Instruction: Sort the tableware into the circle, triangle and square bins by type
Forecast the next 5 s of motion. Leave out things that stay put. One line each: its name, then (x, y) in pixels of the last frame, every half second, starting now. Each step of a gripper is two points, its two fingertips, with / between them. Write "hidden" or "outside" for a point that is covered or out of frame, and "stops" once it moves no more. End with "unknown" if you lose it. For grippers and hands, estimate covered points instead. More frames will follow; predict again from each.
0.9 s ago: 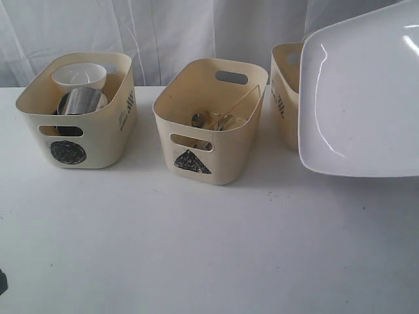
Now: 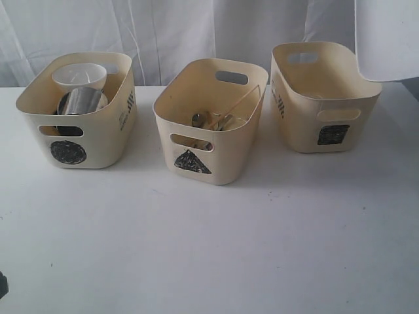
white square plate: (414, 20) (399, 14) (381, 18) (362, 28) (350, 46) (344, 68) (342, 75) stops
robot's left gripper: outside/(2, 284) (0, 283)/(2, 285) (2, 292)/(5, 294) (3, 297)/(6, 299) (4, 302)/(6, 304) stops

